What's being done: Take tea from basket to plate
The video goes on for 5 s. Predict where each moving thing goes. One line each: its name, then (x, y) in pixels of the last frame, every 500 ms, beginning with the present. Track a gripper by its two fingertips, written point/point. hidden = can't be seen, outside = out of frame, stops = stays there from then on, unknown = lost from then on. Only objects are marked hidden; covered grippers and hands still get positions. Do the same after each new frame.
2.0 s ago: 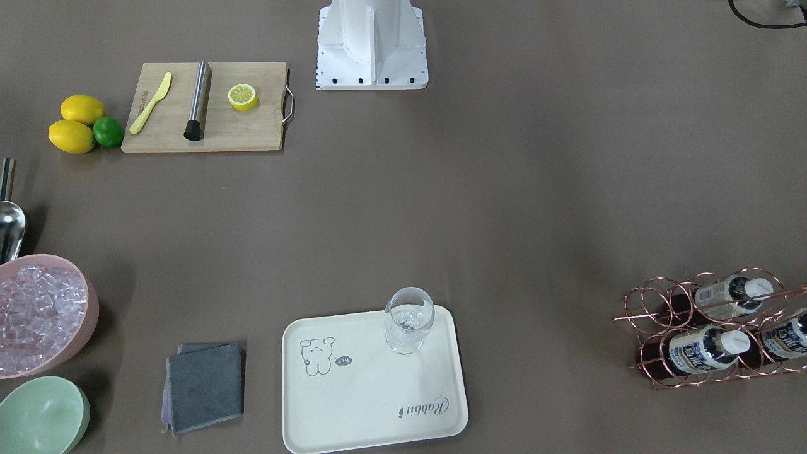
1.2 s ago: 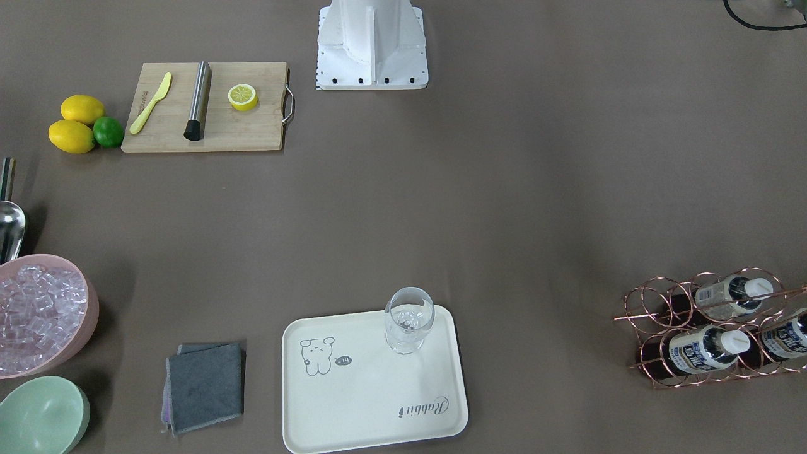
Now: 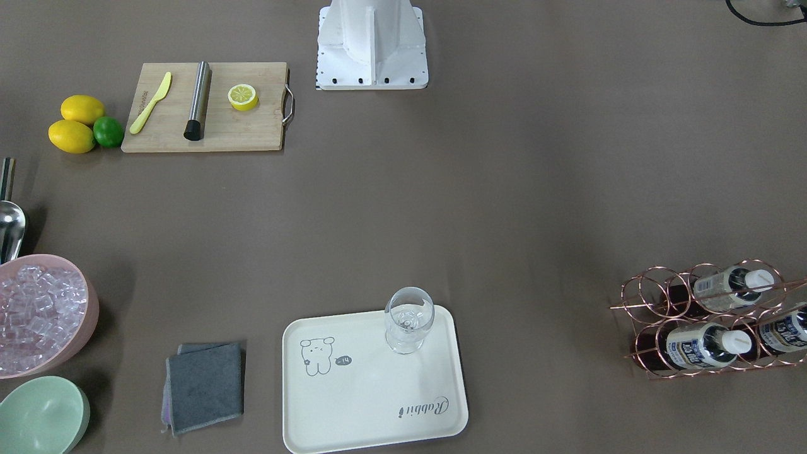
copper wire basket: (719, 319) (713, 281) (704, 239) (662, 168) (593, 150) (528, 134) (491, 135) (457, 136) (432, 135) (407, 134) (398, 131)
tea bottle with white cap: (690, 347) (686, 307) (677, 263) (620, 189) (550, 169) (486, 152) (450, 155) (417, 156) (390, 149) (363, 142) (353, 138)
tea bottle with white cap: (715, 291) (715, 250) (710, 205) (664, 133) (596, 119) (532, 108) (493, 110) (458, 112) (434, 112) (410, 112) (402, 109)
tea bottle with white cap: (782, 333) (782, 295) (777, 253) (730, 184) (657, 168) (588, 155) (548, 154) (511, 154) (484, 156) (456, 159) (445, 158)
robot's left gripper: outside outside outside (742, 78)/(748, 91) (636, 45)/(639, 56) (557, 35)/(559, 46) (500, 44)/(503, 55) (465, 49)/(467, 59) (436, 45)/(436, 55) (412, 36)/(411, 45) (397, 41)/(395, 48)

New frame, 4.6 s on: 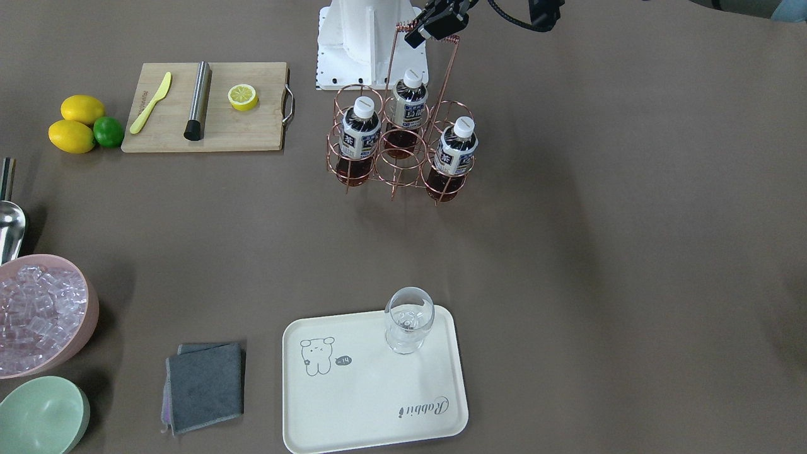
copper wire basket: (402, 134) (397, 130) (392, 126) (388, 126) (385, 133) (383, 141) stops
tea bottle with white cap: (358, 141) (352, 138) (346, 134) (341, 133) (338, 137) (335, 142) stops
tea bottle with white cap: (406, 112) (401, 108) (397, 104) (393, 103) (391, 111) (389, 119) stops
tea bottle with white cap: (451, 159) (444, 158) (436, 156) (430, 157) (428, 165) (425, 172) stops
robot's left gripper: (409, 36)/(408, 44) (395, 42)/(392, 49) (384, 52)/(381, 59) (384, 56)/(381, 63) (384, 63)/(381, 69) (383, 64)/(381, 71) (384, 66)/(381, 73) (385, 69)/(382, 76) stops
robot's right gripper: outside outside outside outside outside outside outside (53, 176)/outside (174, 158)/(121, 145) (260, 145)/(215, 121) (331, 142)/(289, 115)

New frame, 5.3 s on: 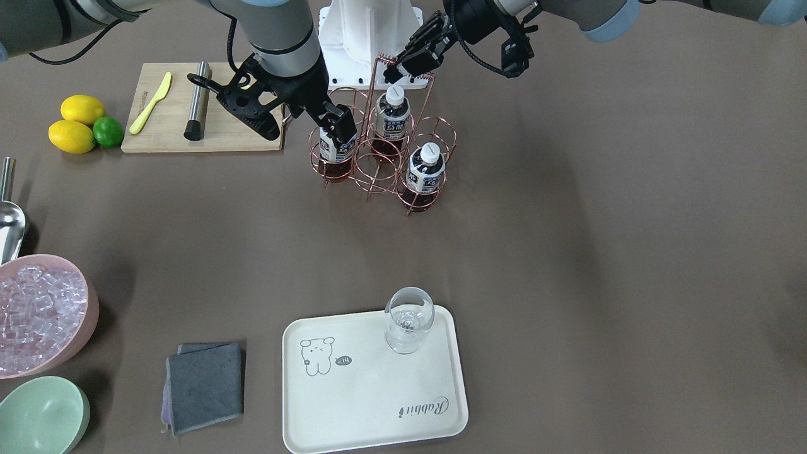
copper wire basket: (383, 144) (383, 144) (383, 144) (384, 144) (385, 144) (386, 144) (385, 144) (384, 144) (392, 142) (410, 137) (436, 134)
tea bottle with white cap: (335, 144) (336, 144) (336, 143) (334, 136) (331, 129) (326, 124) (305, 136) (283, 148) (279, 192) (296, 275) (310, 339)
tea bottle with white cap: (391, 122) (391, 122) (392, 122) (393, 123) (393, 123) (393, 124) (393, 125) (392, 126) (401, 124) (420, 119) (446, 116)
tea bottle with white cap: (425, 175) (426, 176) (426, 177) (427, 177) (427, 177) (428, 178) (429, 178) (429, 179) (438, 179) (457, 177) (482, 178)
robot's left gripper: (389, 73)/(387, 79) (390, 72)/(388, 79) (391, 72)/(388, 79) (392, 73)/(390, 80) (392, 72)/(390, 79) (392, 73)/(390, 80) (392, 74)/(390, 80) (393, 72)/(390, 79) (397, 69)/(394, 76) (420, 56)/(417, 63) (486, 47)/(484, 56)
robot's right gripper: (339, 142)/(301, 115) (349, 139)/(314, 114) (353, 135)/(323, 114) (349, 127)/(333, 117) (337, 112)/(321, 102) (337, 90)/(319, 81) (324, 81)/(304, 72) (288, 102)/(265, 93) (277, 158)/(253, 150) (299, 262)/(275, 254) (307, 320)/(284, 313)

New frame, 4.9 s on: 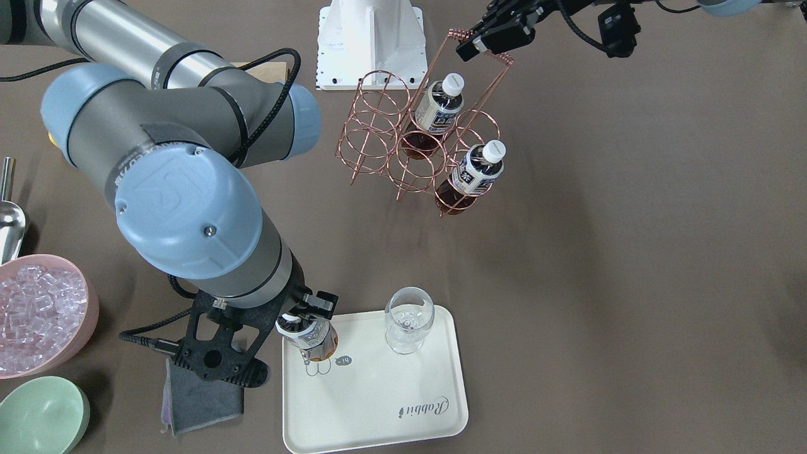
copper wire basket: (424, 134) (468, 136) (511, 142) (549, 168) (588, 195) (619, 218) (645, 240) (671, 259) (693, 273) (714, 287) (726, 296)
tea bottle with white cap: (309, 334) (312, 352) (315, 367) stops
tea bottle with white cap: (434, 115) (479, 117) (524, 123) (561, 149) (598, 176) (628, 200) (655, 222) (680, 242) (701, 252) (722, 263) (734, 269)
tea bottle with white cap: (470, 177) (514, 181) (556, 188) (595, 217) (633, 246) (666, 269) (695, 290) (723, 308) (747, 315) (771, 322) (784, 327)
robot's left gripper: (462, 48)/(460, 56) (543, 48)/(542, 57) (567, 46)/(565, 54) (588, 69)/(585, 75) (652, 118)/(652, 125) (700, 153)/(701, 161) (736, 181)/(739, 190) (768, 215)/(772, 226) (796, 224)/(801, 236) outside outside
robot's right gripper: (306, 310)/(283, 303) (305, 338)/(282, 332) (312, 346)/(289, 341) (314, 348)/(292, 343) (322, 346)/(294, 340) (351, 336)/(288, 324) (347, 294)/(282, 281) (272, 242)/(201, 232) (142, 170)/(70, 164) outside outside

